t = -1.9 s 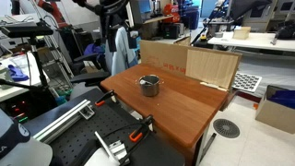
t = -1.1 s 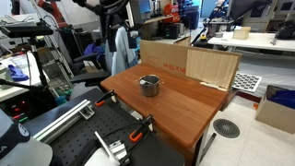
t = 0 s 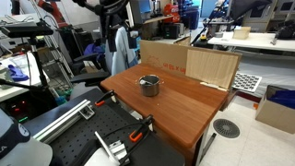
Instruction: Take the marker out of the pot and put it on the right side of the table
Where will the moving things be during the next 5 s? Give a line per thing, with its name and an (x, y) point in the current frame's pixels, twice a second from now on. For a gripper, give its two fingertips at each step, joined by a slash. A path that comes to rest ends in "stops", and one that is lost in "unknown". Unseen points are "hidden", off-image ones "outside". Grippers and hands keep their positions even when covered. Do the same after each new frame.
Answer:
gripper: (133, 48)/(115, 52) (133, 48)/(115, 52) (133, 48)/(115, 52) (132, 51)/(114, 54) (137, 65)/(118, 63) (143, 88)/(125, 81) (151, 92)/(135, 86) (153, 87)/(137, 81) (156, 85)/(140, 79) (154, 88)/(138, 82) (150, 89)/(141, 86)

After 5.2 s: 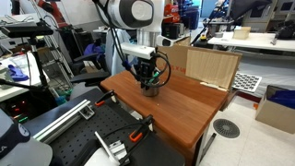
black and white marker: (149, 85) (149, 83) (149, 81) (150, 76) (151, 67) (158, 73) hidden hidden hidden (185, 105) (185, 104)
gripper: (148, 89)/(143, 88) (147, 89)/(144, 88) (147, 86)/(144, 84) (146, 78)/(142, 77) (150, 71)/(146, 70) (157, 77)/(152, 76) (170, 94)/(165, 94) (182, 109)/(177, 107) (184, 119)/(179, 117) (187, 121)/(178, 118) (194, 122)/(174, 116)

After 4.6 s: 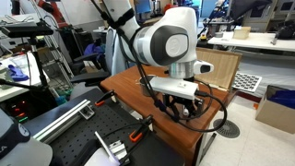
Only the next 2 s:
gripper: (188, 122)/(177, 118) (195, 122)/(173, 115) (197, 118)/(175, 112) (197, 99)/(175, 95) (191, 79)/(169, 79)

